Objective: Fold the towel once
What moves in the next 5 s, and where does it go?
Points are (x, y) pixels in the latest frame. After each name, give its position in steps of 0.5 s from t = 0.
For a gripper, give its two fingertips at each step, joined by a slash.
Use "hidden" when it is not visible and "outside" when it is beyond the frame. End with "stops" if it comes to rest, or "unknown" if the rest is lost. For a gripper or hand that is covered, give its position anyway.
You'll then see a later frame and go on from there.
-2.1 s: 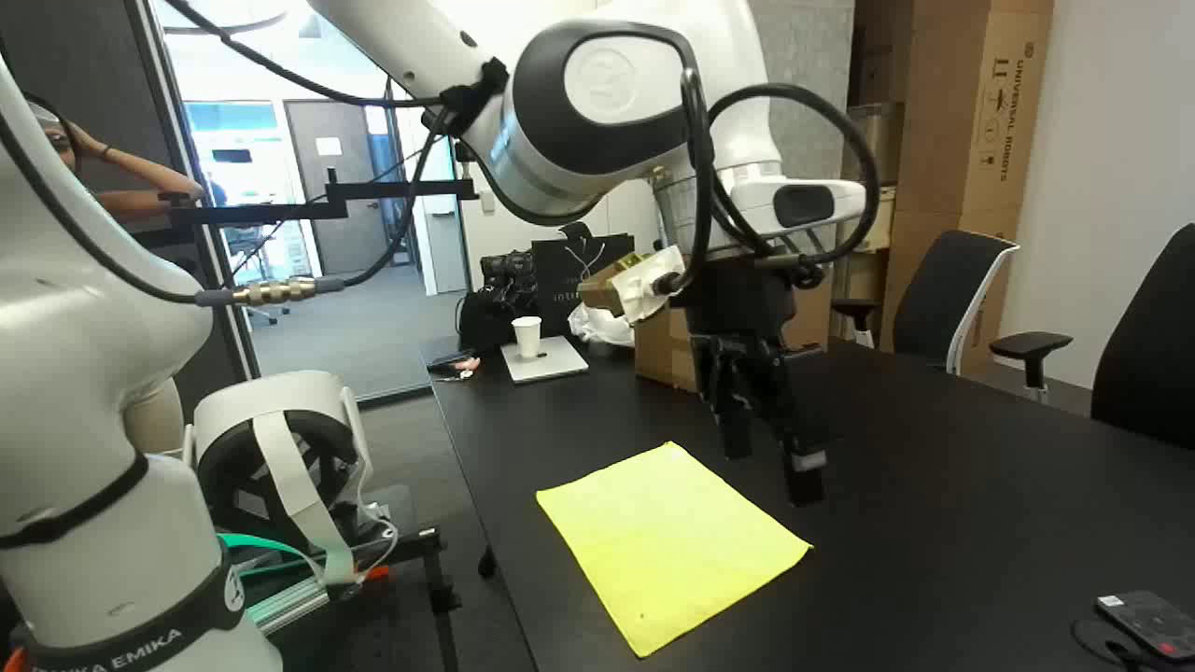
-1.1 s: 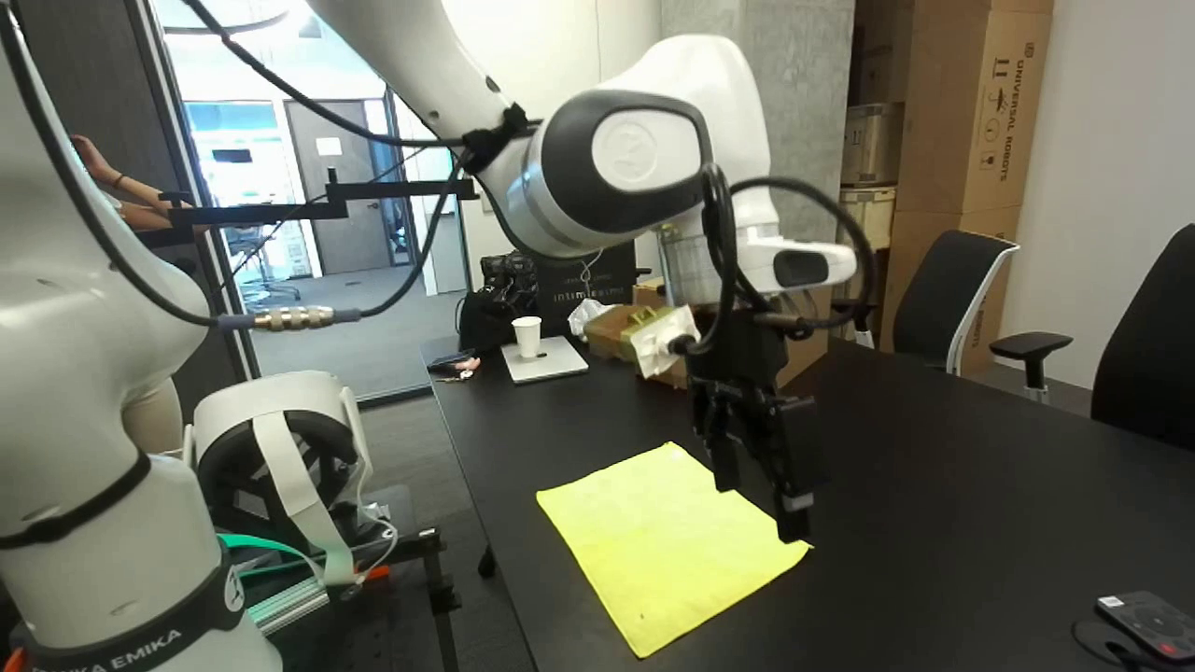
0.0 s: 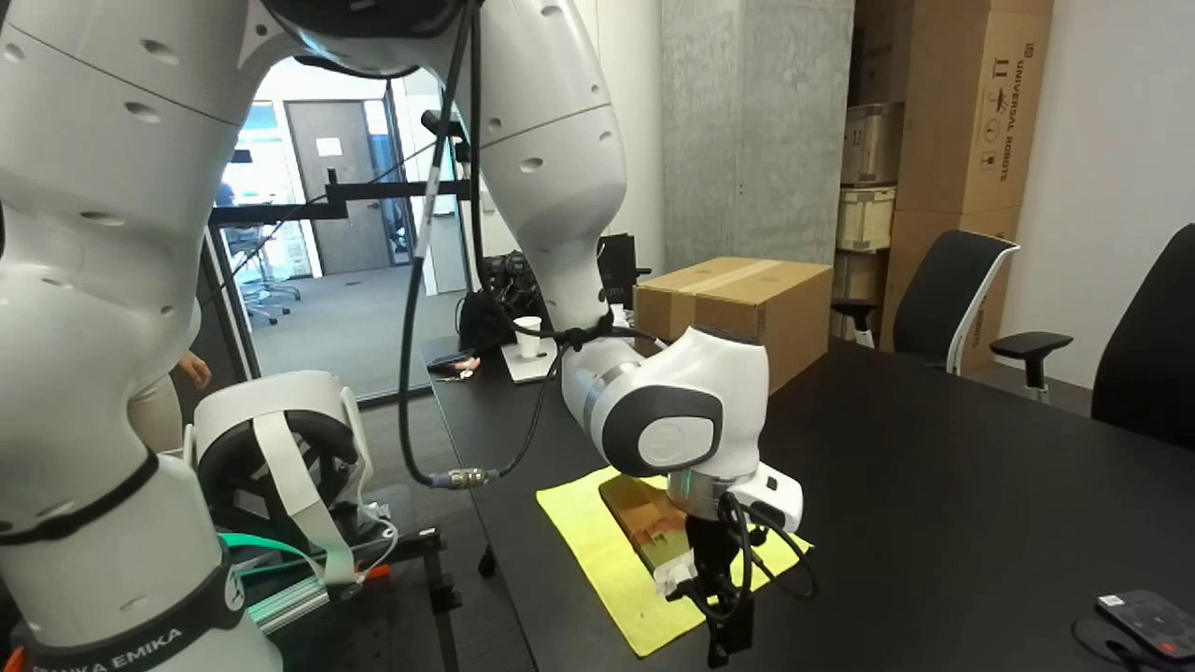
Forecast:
gripper: (717, 662)/(675, 602) (689, 655)/(652, 598) (688, 652)/(652, 598) (692, 658)/(657, 604) (691, 655)/(657, 603) (691, 652)/(657, 601) (690, 647)/(659, 598) (685, 634)/(670, 610) (680, 623)/(676, 618) (690, 603)/(686, 596) (705, 575)/(702, 568)

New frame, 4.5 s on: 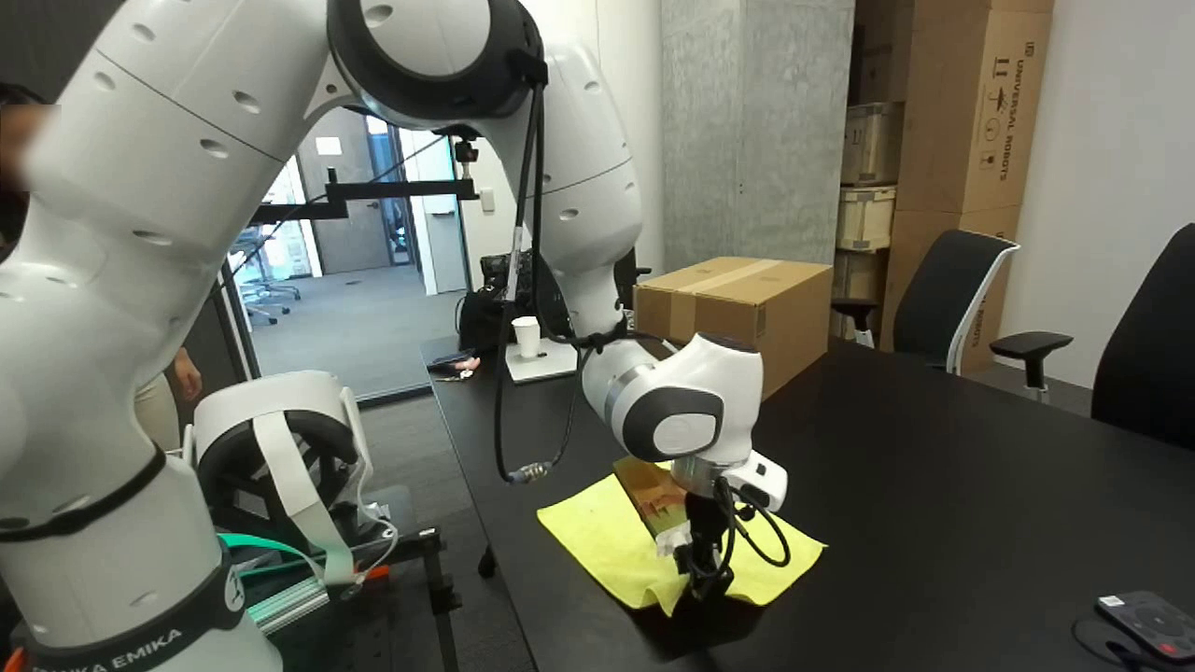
yellow towel: (678, 534) (681, 528) (686, 521) (693, 513) stops
gripper: (691, 600)/(687, 594) (707, 573)/(704, 566) (736, 533)/(732, 528) (758, 518)/(754, 514) (805, 522)/(789, 510) (811, 509)/(776, 484) (730, 523)/(694, 497) (684, 546)/(651, 518) (658, 557)/(628, 527) stops

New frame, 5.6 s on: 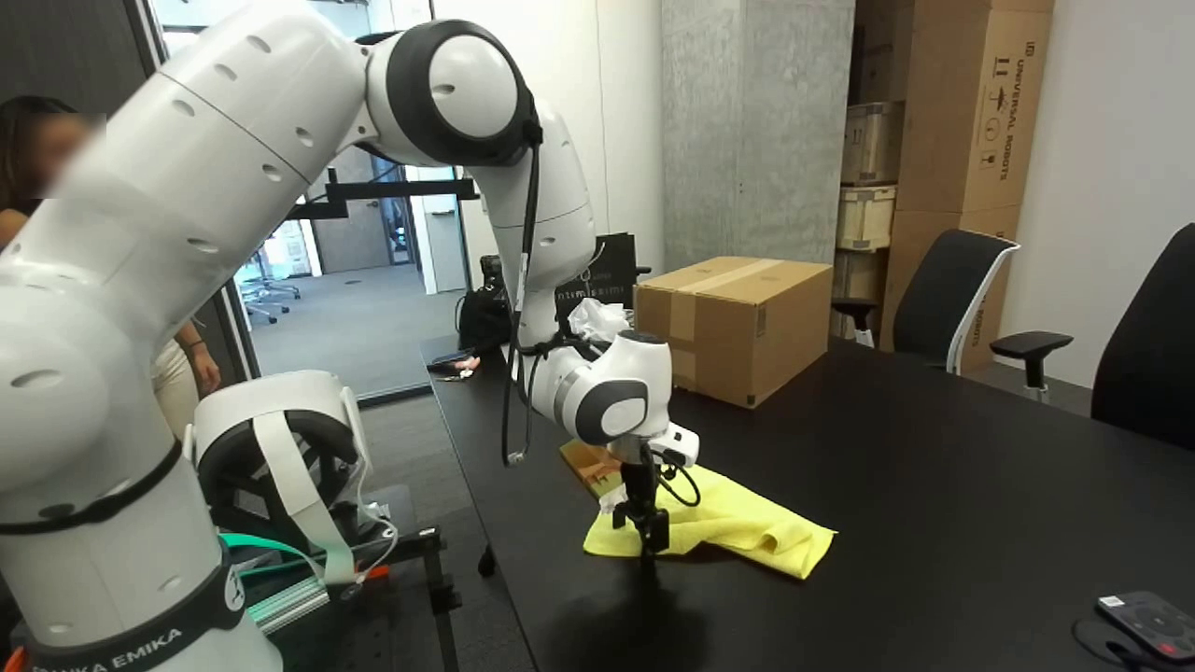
yellow towel: (696, 513) (701, 513) (705, 512) (710, 511) (719, 510) (721, 505) (721, 503) (721, 497) stops
gripper: (648, 562)/(619, 528) (637, 548)/(625, 534) (629, 536)/(626, 533) (637, 517)/(635, 515) (652, 479)/(649, 478) (658, 454)/(656, 453) (675, 451)/(668, 450) (680, 417)/(677, 417) (696, 396)/(674, 391) (731, 416)/(698, 412) (744, 425)/(707, 425)

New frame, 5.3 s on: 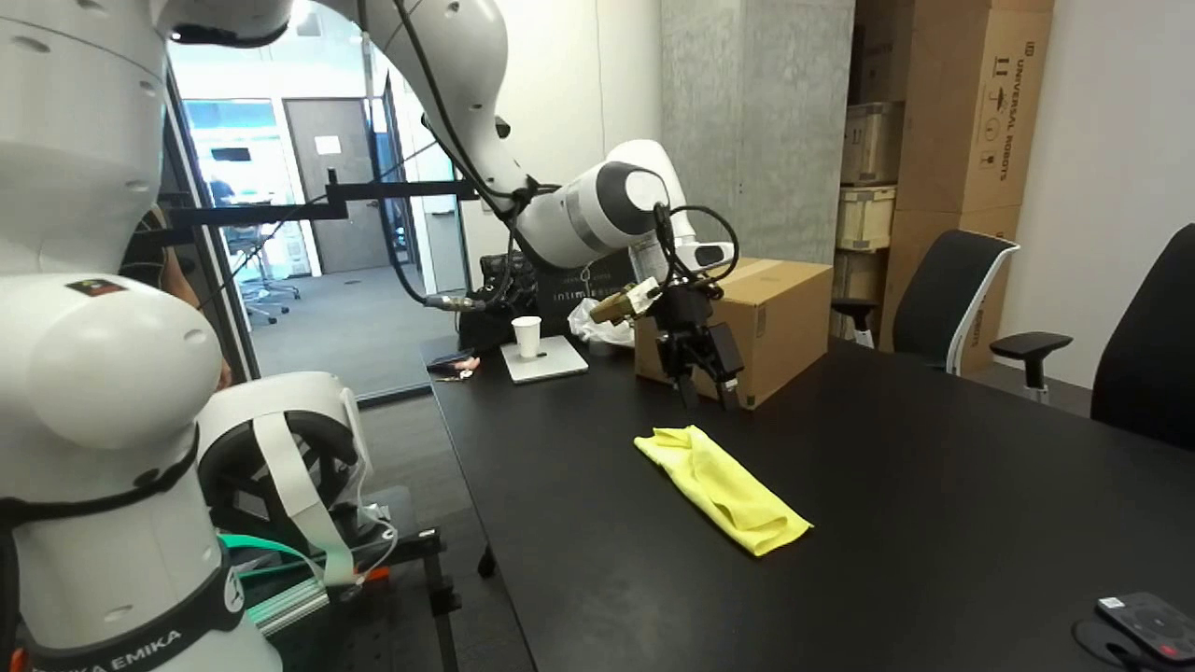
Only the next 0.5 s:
gripper: (735, 408)/(697, 407) (726, 373)/(683, 370)

